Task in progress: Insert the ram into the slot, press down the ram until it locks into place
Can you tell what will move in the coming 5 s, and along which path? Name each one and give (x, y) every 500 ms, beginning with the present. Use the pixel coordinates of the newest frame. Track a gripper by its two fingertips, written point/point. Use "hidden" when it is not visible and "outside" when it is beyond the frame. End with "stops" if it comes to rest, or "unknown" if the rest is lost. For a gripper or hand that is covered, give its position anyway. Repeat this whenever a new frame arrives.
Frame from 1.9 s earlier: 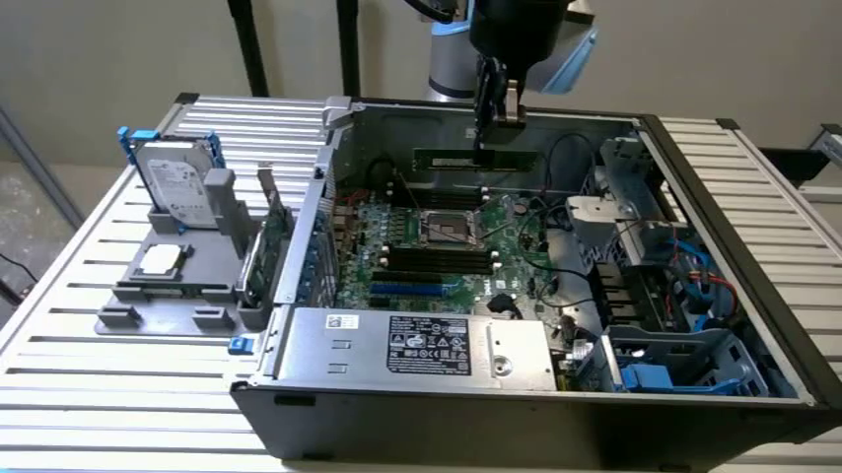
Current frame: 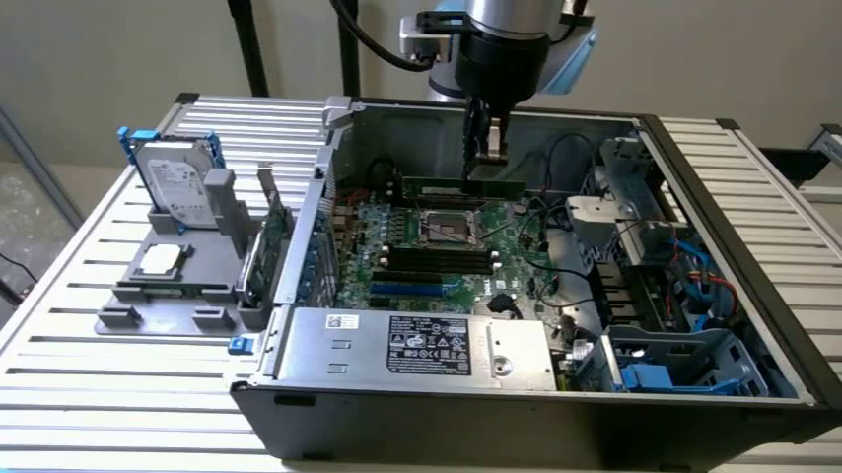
green RAM stick: (463, 188) (460, 196) (458, 204) (455, 212) (452, 218) (449, 224) (447, 230) (446, 234) (444, 239) (443, 243) (442, 246)
gripper: (470, 184)/(470, 186) (467, 194)/(467, 196) (464, 202)/(464, 204) (462, 209)/(462, 211) (460, 214)/(460, 217) (458, 220)/(458, 222) (454, 225)/(454, 227) (451, 231)/(451, 233) (450, 235)/(450, 237) stops

